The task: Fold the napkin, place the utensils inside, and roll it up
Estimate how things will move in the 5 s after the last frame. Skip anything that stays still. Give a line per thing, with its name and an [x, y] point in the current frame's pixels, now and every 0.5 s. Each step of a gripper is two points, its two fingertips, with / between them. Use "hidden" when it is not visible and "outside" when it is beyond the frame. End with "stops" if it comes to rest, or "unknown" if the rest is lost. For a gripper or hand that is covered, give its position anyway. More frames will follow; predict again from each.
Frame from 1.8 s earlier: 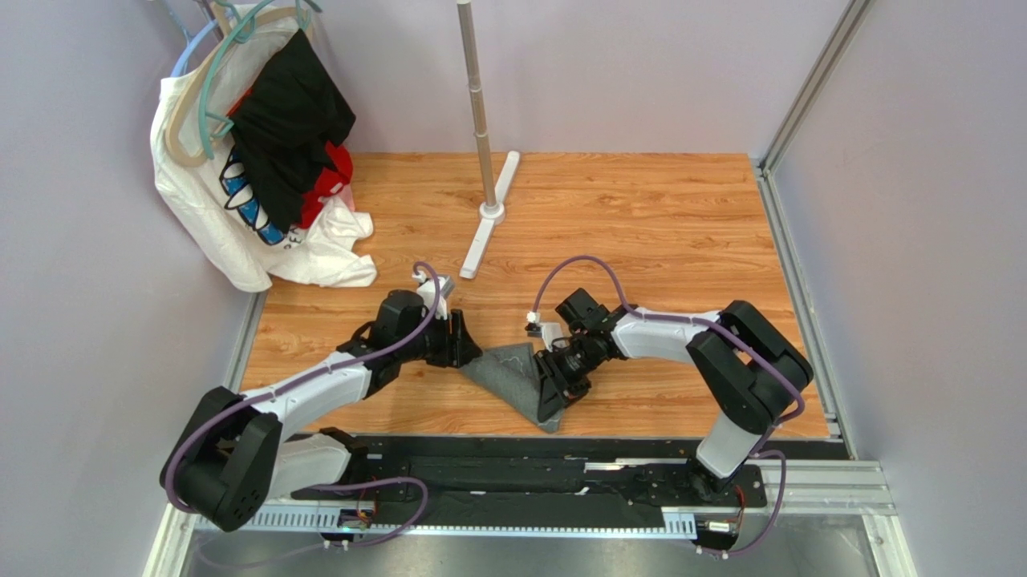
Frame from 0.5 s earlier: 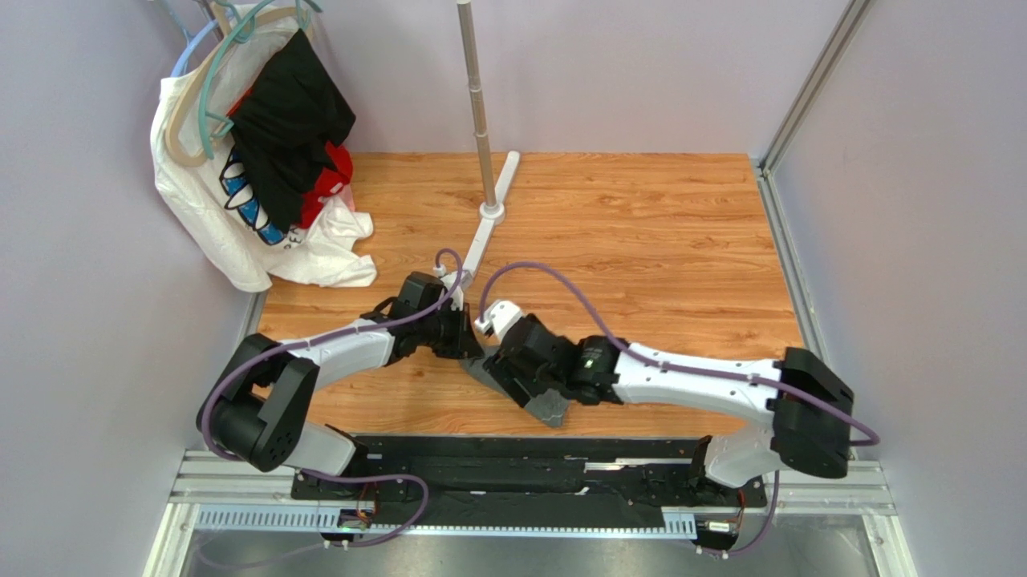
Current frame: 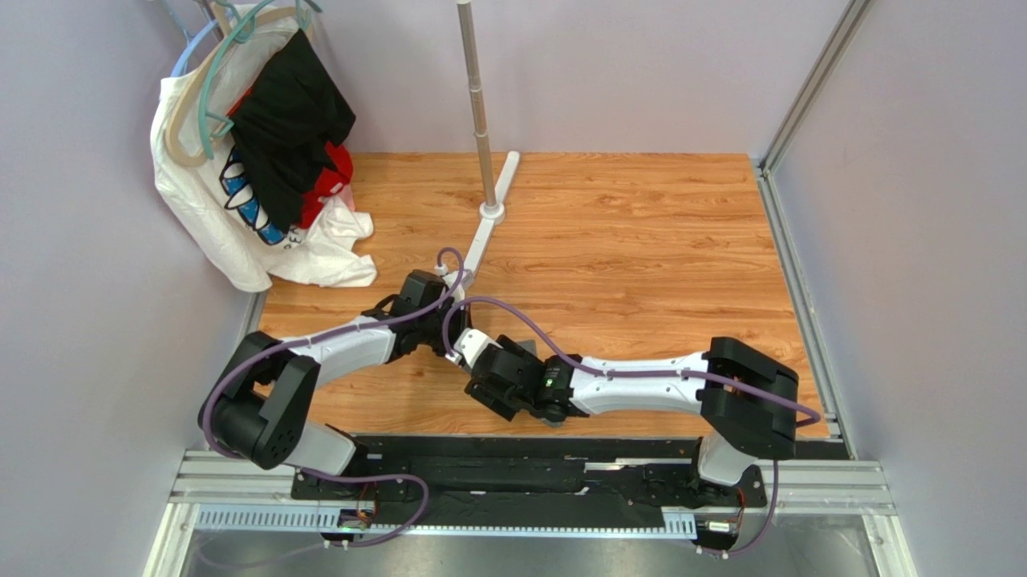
robot's left gripper: [481, 353]/[481, 353] [482, 353]/[482, 353] [457, 345]/[484, 346] [444, 352]/[471, 353] [459, 348]/[480, 353] [466, 351]/[484, 355] [480, 354]/[480, 354] stops
robot's right gripper: [501, 396]/[519, 368] [504, 396]/[518, 375] [509, 385]/[513, 379] [507, 389]/[511, 384] [511, 390]/[514, 387] [511, 390]/[514, 387] [510, 391]/[513, 389] [513, 386]/[534, 371] stops

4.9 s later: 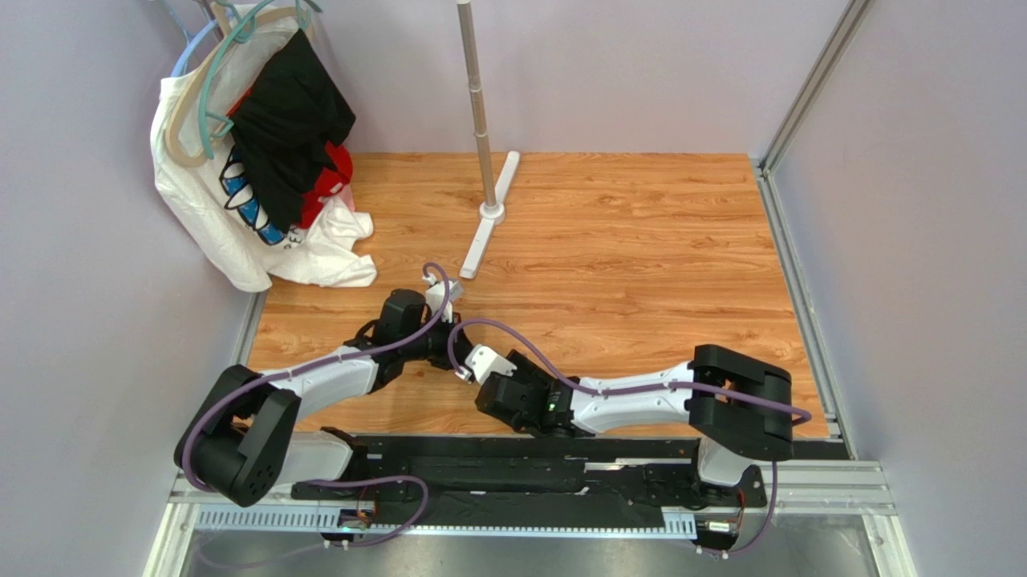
robot's left gripper: [480, 356]/[480, 356] [465, 347]/[483, 351] [454, 348]/[475, 353] [459, 348]/[474, 351] [470, 355]/[471, 355] [476, 352]/[476, 352] [482, 351]/[482, 351] [483, 350]/[483, 350] [476, 347]/[489, 350] [454, 337]/[480, 340] [466, 344]/[488, 348]
robot's right gripper: [513, 401]/[532, 375] [514, 390]/[520, 382] [505, 389]/[509, 385] [504, 392]/[507, 389] [500, 395]/[512, 386] [521, 375]/[544, 358] [500, 393]/[519, 366] [505, 392]/[522, 364] [511, 384]/[519, 372] [516, 374]/[524, 368] [517, 375]/[525, 370]

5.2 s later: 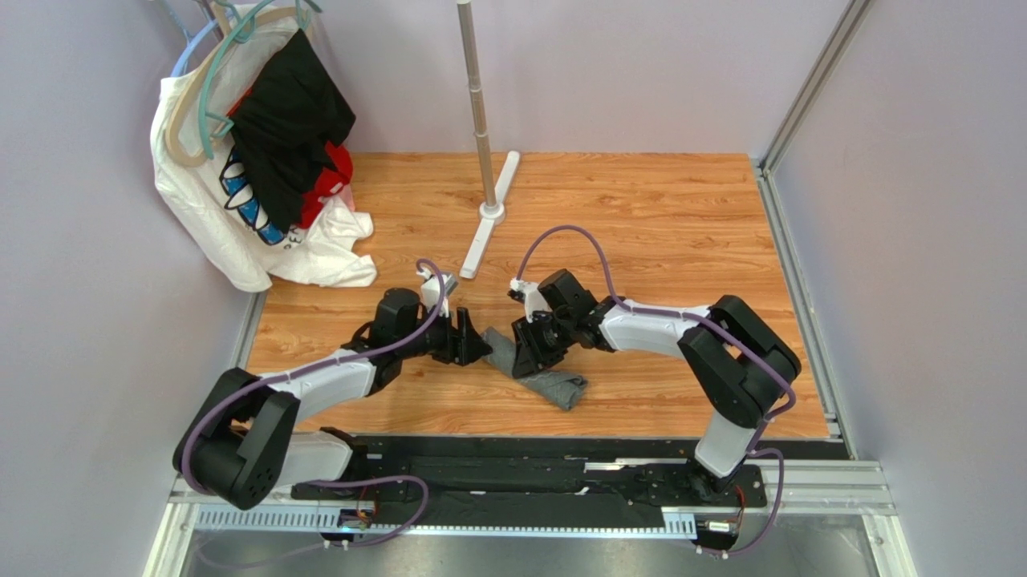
gray cloth napkin: [533, 370] [532, 370] [531, 370] [533, 372] [531, 373] hidden [533, 371] [548, 358] [588, 339] [626, 319] [658, 308]
robot's left gripper: [472, 343]/[491, 348] [477, 340]/[493, 344] [487, 339]/[491, 340] [492, 341]/[492, 341] [495, 339]/[496, 339] [495, 339]/[496, 340] [481, 330]/[501, 333] [456, 319]/[482, 322] [442, 293]/[469, 298] [438, 280]/[463, 286] [430, 277]/[455, 281]
robot's right gripper: [515, 375]/[523, 371] [514, 376]/[521, 372] [512, 377]/[522, 372] [522, 375]/[544, 361] [513, 383]/[534, 359] [518, 386]/[537, 362] [527, 375]/[534, 368] [540, 362]/[547, 359] [580, 343]/[588, 342] [621, 319]/[628, 321] [653, 309]/[661, 311]

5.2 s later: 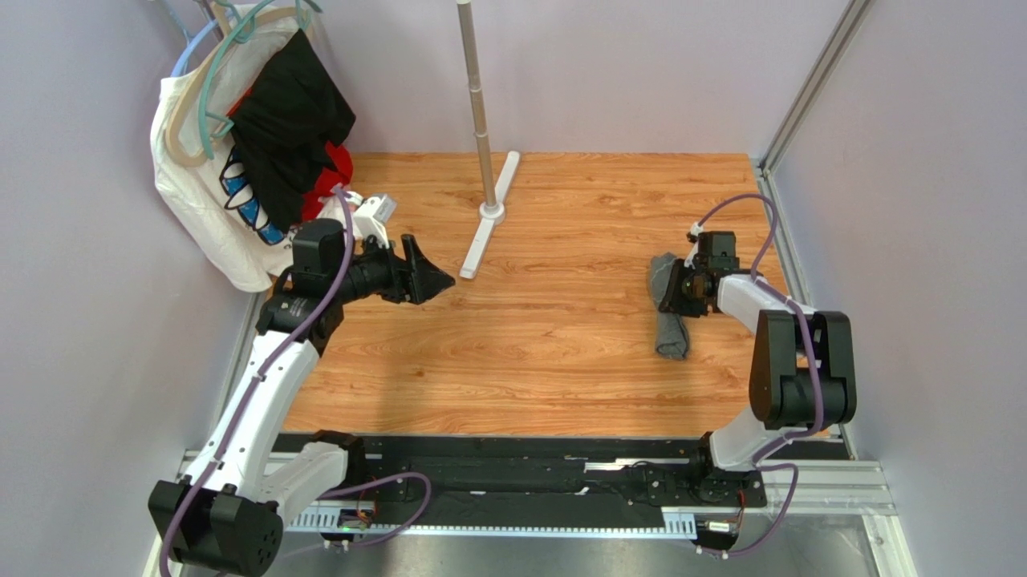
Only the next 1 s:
robot's right gripper: [663, 308]/[671, 310] [667, 300]/[687, 304] [664, 292]/[702, 300]

